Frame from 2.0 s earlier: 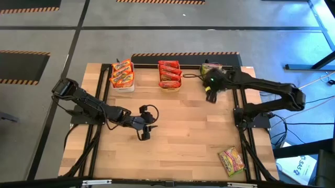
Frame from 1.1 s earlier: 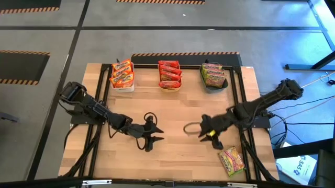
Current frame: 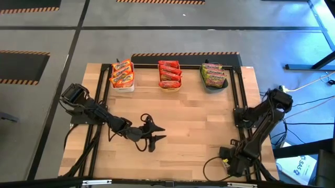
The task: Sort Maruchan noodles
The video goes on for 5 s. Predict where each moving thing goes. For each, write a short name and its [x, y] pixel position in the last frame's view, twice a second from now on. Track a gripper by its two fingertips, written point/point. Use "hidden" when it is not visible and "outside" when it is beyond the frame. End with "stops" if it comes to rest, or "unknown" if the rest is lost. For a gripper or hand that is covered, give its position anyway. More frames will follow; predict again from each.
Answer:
green Maruchan noodle packet: [231, 161] [217, 159] [209, 152] [208, 152] [208, 151] [193, 137] [184, 124] [183, 121] [182, 126] [183, 129] [183, 130]
robot's left gripper: [165, 131]/[166, 136] [165, 130]/[166, 135] [165, 129]/[167, 134] [167, 133]/[168, 139] [167, 133]/[168, 138] [167, 132]/[168, 137] [168, 132]/[169, 137] [179, 128]/[181, 133] [173, 125]/[175, 130] [170, 129]/[172, 134] [180, 137]/[181, 143]
robot's right gripper: [230, 161]/[230, 160] [216, 157]/[216, 157] [196, 146]/[196, 145] [187, 140]/[187, 139] [220, 163]/[220, 162] [194, 153]/[194, 152] [183, 130]/[183, 130] [192, 115]/[192, 114] [188, 130]/[188, 130] [184, 131]/[184, 131] [193, 129]/[194, 123]

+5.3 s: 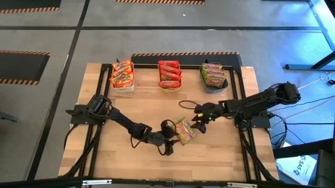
robot's left gripper: [180, 135]/[181, 140] [175, 132]/[176, 137] [174, 132]/[176, 137] [175, 131]/[176, 136] [174, 132]/[176, 137] [175, 132]/[176, 137] [171, 139]/[171, 145] [168, 145]/[168, 151] [168, 146]/[167, 152] [179, 142]/[179, 148] [182, 136]/[183, 141]
robot's right gripper: [191, 128]/[192, 122] [189, 127]/[191, 122] [188, 130]/[191, 125] [185, 131]/[188, 127] [184, 131]/[187, 127] [184, 130]/[186, 127] [184, 129]/[185, 126] [183, 129]/[184, 126] [187, 124]/[187, 120] [192, 122]/[193, 118] [188, 125]/[190, 120]

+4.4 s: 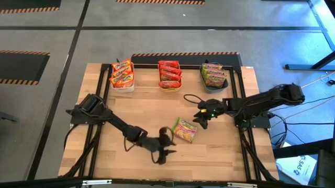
green Maruchan noodle packet: [185, 130] [186, 130] [185, 130] [183, 130] [183, 131] [192, 121] [218, 87] [216, 82] stops
robot's left gripper: [175, 146]/[175, 151] [181, 136]/[182, 141] [178, 136]/[179, 141] [178, 135]/[179, 140] [178, 136]/[179, 141] [170, 139]/[170, 144] stops
robot's right gripper: [193, 121]/[194, 117] [188, 125]/[190, 120] [187, 127]/[188, 121] [184, 130]/[186, 126] [181, 133]/[182, 131] [186, 129]/[186, 126] [210, 90]/[210, 87] [216, 85]/[217, 82] [213, 91]/[213, 87] [215, 86]/[216, 79] [213, 85]/[213, 82]

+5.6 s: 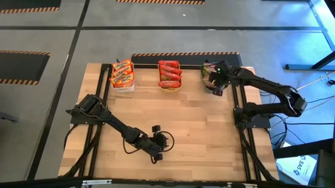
robot's left gripper: [168, 139]/[169, 145] [168, 139]/[169, 145] [170, 140]/[171, 146] [171, 132]/[172, 137] [158, 123]/[158, 123] [148, 118]/[147, 118] [139, 113]/[139, 113] [138, 110]/[138, 111] [134, 110]/[134, 110] [131, 108]/[131, 108] [132, 108]/[132, 108]
robot's right gripper: [212, 82]/[212, 81] [216, 85]/[217, 82] [216, 84]/[218, 79] [195, 98]/[196, 94] [191, 110]/[191, 110] [193, 116]/[193, 115] [198, 114]/[198, 114] [204, 111]/[204, 111] [209, 108]/[209, 108] stops

